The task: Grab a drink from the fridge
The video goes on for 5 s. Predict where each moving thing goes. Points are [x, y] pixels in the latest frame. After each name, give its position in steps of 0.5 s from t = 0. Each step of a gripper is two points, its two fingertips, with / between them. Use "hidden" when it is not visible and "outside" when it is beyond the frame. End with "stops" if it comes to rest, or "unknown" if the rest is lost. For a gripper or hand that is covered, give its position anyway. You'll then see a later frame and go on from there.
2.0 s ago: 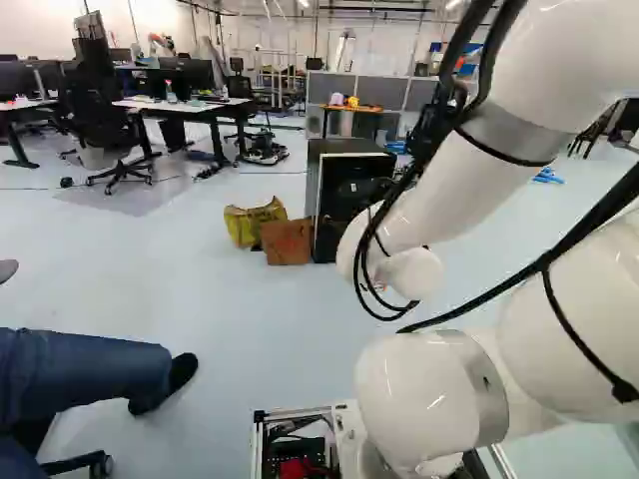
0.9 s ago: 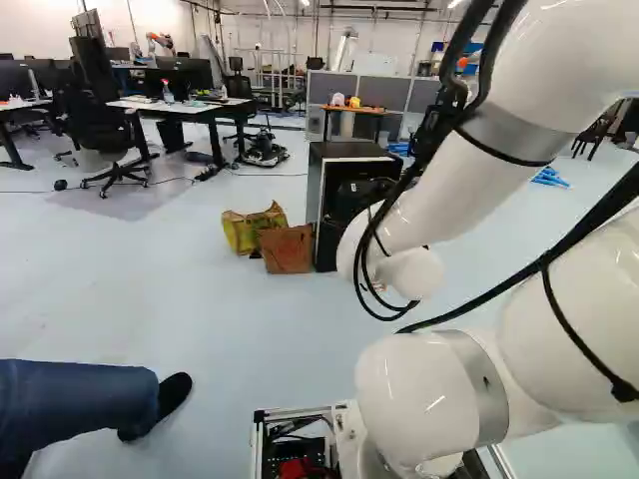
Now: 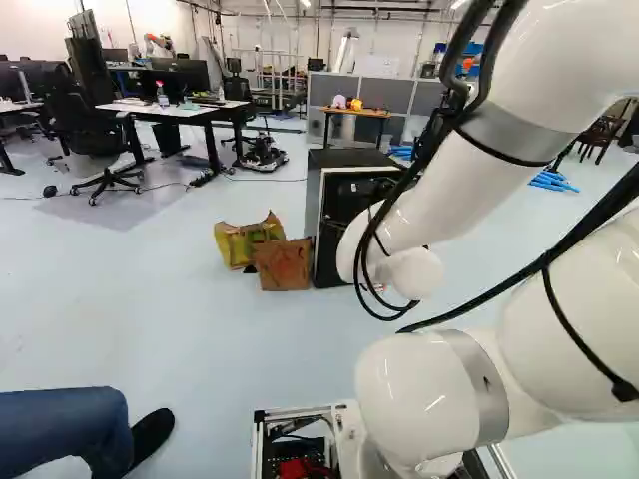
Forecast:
black mini fridge door: [356, 229] [355, 237] [359, 244] [363, 252] [367, 260] stops
robot's right gripper: [327, 217]/[370, 216] [327, 217]/[370, 216] [327, 217]/[370, 216] [327, 217]/[370, 216] [327, 217]/[370, 216] [327, 217]/[370, 216] [322, 212]/[364, 213] [318, 205]/[359, 210] [313, 200]/[353, 207] [311, 199]/[350, 207] [321, 200]/[360, 210]

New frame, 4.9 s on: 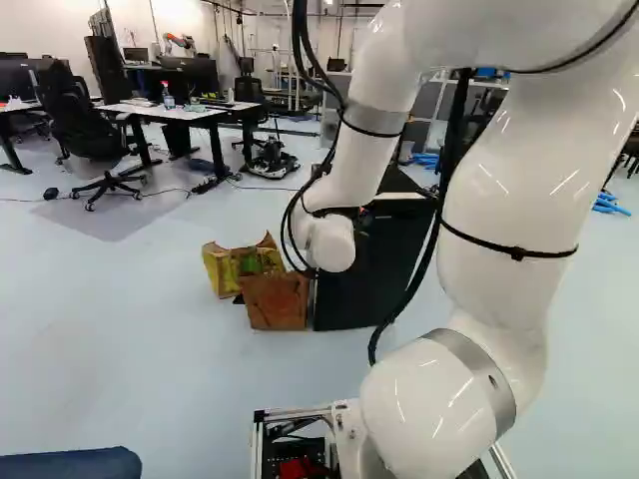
robot's right gripper: [319, 199]/[358, 209] [319, 203]/[357, 213] [316, 204]/[354, 212] [316, 205]/[353, 213] [318, 207]/[354, 215] [320, 206]/[355, 214] [323, 205]/[358, 213] [326, 205]/[361, 215] stops

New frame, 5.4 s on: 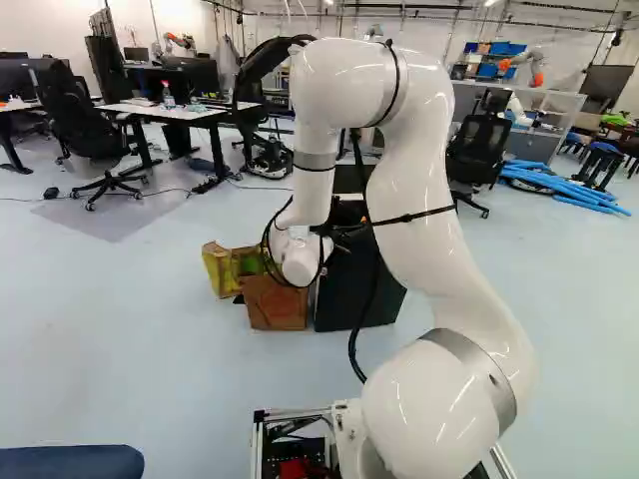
black mini fridge door: [367, 263] [367, 263] [367, 263] [367, 263] [367, 263] [367, 263] [367, 263] [370, 265] [372, 268] [375, 273] [376, 276]
robot's right gripper: [327, 208]/[362, 218] [323, 209]/[358, 218] [321, 207]/[356, 217] [322, 207]/[357, 216] [325, 206]/[359, 216] [327, 206]/[362, 217] [330, 206]/[364, 217] [334, 207]/[368, 219] [339, 210]/[373, 222] [345, 212]/[379, 226] [351, 216]/[386, 230]

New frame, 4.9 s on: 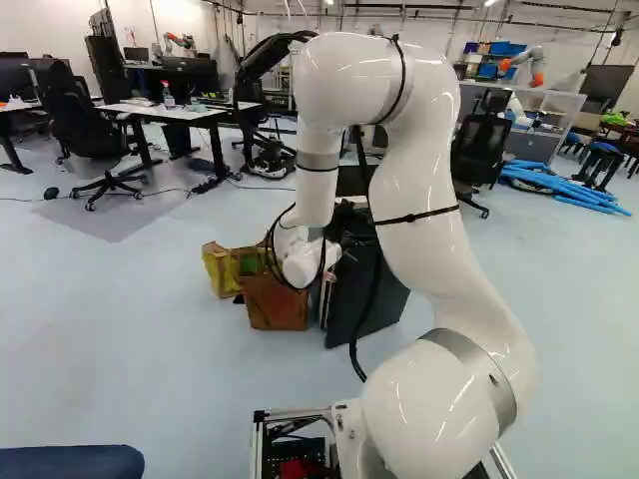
black mini fridge door: [375, 275] [378, 280] [382, 286] [387, 291] [395, 297] [409, 302] [425, 303] [441, 304] [457, 303] [468, 299] [473, 296]
robot's right gripper: [350, 215]/[384, 229] [357, 219]/[392, 235] [367, 225]/[403, 243] [379, 231]/[416, 251] [395, 239]/[433, 263] [420, 247]/[455, 278] [447, 256]/[474, 294] [469, 261]/[485, 302] [490, 260]/[496, 301] [506, 263]/[503, 301] [520, 263]/[511, 300]

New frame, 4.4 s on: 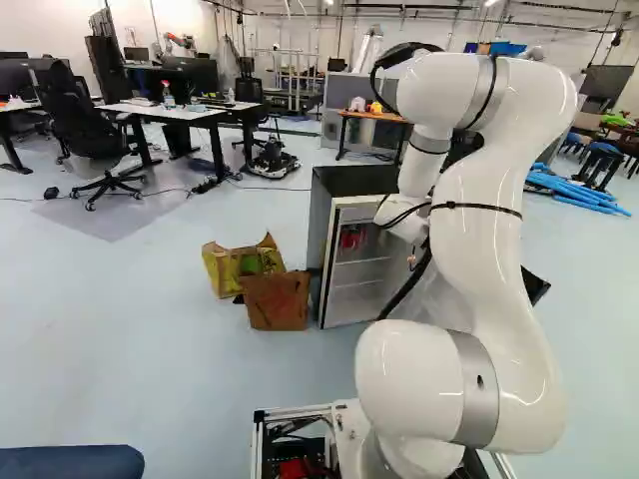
black mini fridge door: [467, 299] [472, 296] [477, 294] stops
robot's right gripper: [503, 262]/[502, 301] [517, 264]/[509, 300] [520, 257]/[516, 294] [508, 249]/[520, 288] [497, 242]/[523, 279] [484, 236]/[520, 269] [472, 231]/[513, 260] [459, 228]/[504, 253] [447, 227]/[493, 247] [426, 226]/[471, 240] [400, 231]/[441, 239]

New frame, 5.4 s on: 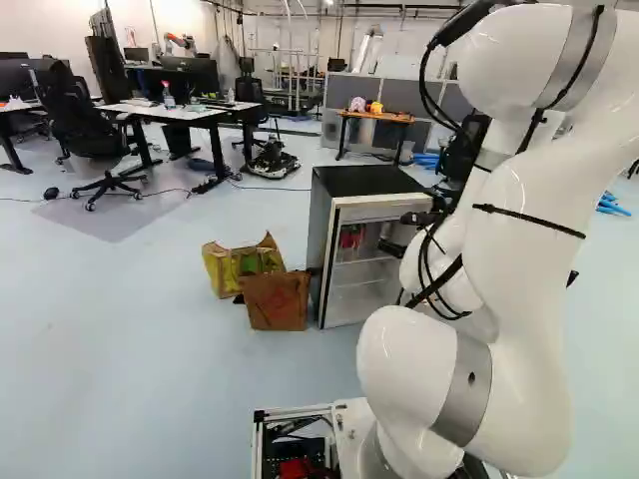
robot's right gripper: [381, 237]/[419, 241] [369, 246]/[405, 248] [365, 249]/[399, 251] [361, 251]/[393, 252] [357, 253]/[387, 253] [353, 254]/[381, 253] [350, 255]/[376, 253] [348, 250]/[373, 246] [346, 245]/[371, 241] stops

